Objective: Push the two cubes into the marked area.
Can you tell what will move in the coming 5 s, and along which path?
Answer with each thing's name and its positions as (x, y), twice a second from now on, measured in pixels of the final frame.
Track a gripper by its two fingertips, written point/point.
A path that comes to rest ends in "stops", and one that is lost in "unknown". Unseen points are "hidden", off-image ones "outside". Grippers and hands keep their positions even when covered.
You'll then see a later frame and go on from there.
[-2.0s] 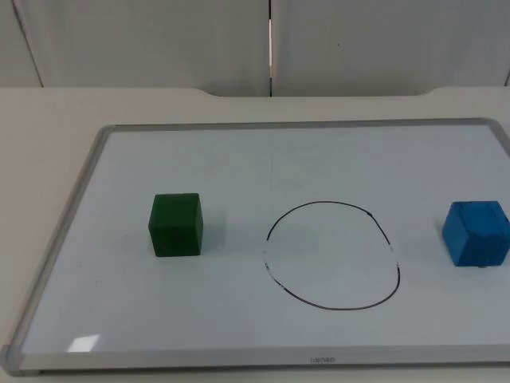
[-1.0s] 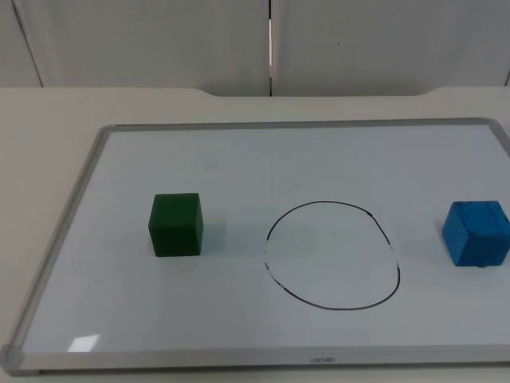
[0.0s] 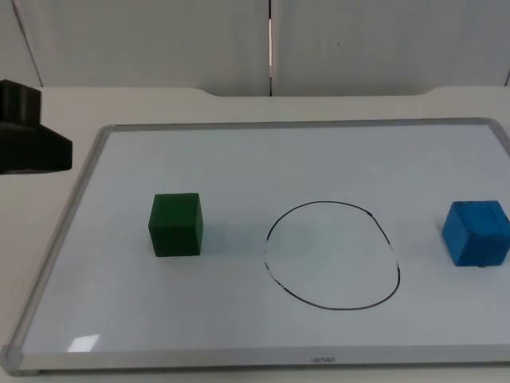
green cube: (176, 224) (176, 224) (176, 224) (176, 224) (176, 224) (176, 224) (182, 225) (194, 226) (202, 227) (213, 229) (225, 232)
left gripper: (69, 155)/(37, 108) (93, 164)/(63, 143) (118, 172)/(88, 178) (143, 181)/(114, 214) (155, 188)/(122, 221) (164, 198)/(134, 233) (187, 203)/(153, 236) (204, 204)/(169, 236) (211, 207)/(177, 237) (223, 211)/(189, 240) (237, 215)/(202, 242)

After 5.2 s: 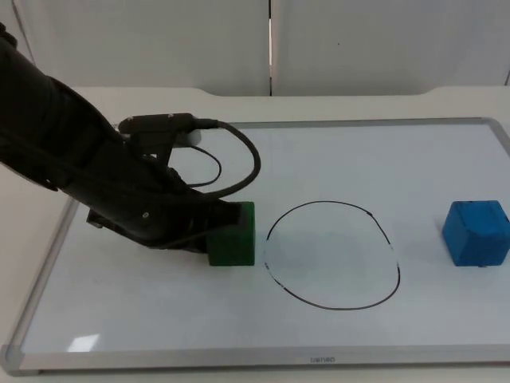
green cube: (230, 233) (244, 236) (257, 240) (274, 244) (292, 249) (303, 250) (309, 251) stops
left gripper: (242, 216)/(208, 243) (257, 216)/(221, 243) (271, 216)/(234, 242) (287, 223)/(249, 248) (304, 231)/(265, 255) (314, 232)/(273, 254) (319, 232)/(275, 252) (313, 217)/(268, 233) outside outside outside

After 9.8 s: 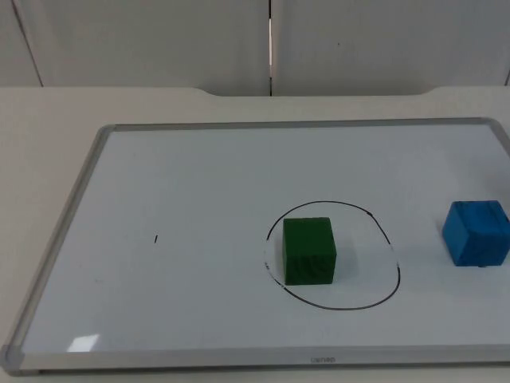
blue cube: (477, 233) (477, 233) (477, 233) (464, 236) (456, 238) (438, 242) (425, 244) (417, 245) (402, 247) (390, 248) (376, 248)
right gripper: outside (494, 187)/(508, 219) (473, 182)/(508, 215) (450, 187)/(492, 219) (443, 194)/(486, 229) (425, 199)/(470, 238) (414, 197)/(457, 240) (406, 197)/(448, 241) (392, 197)/(433, 240) (381, 195)/(420, 239) (367, 195)/(405, 237)

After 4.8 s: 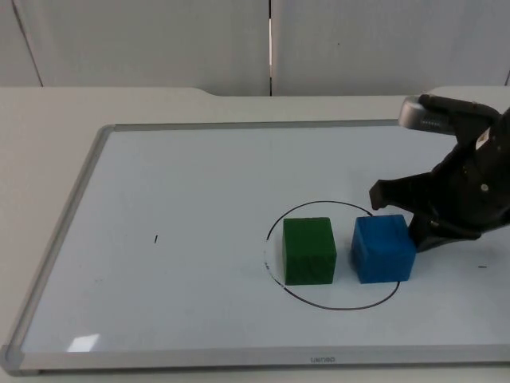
blue cube: (383, 248) (364, 249) stops
right gripper: (375, 196)/(414, 239) (355, 192)/(392, 234) (368, 187)/(401, 217) (486, 18)/(508, 52) outside outside outside outside outside outside outside

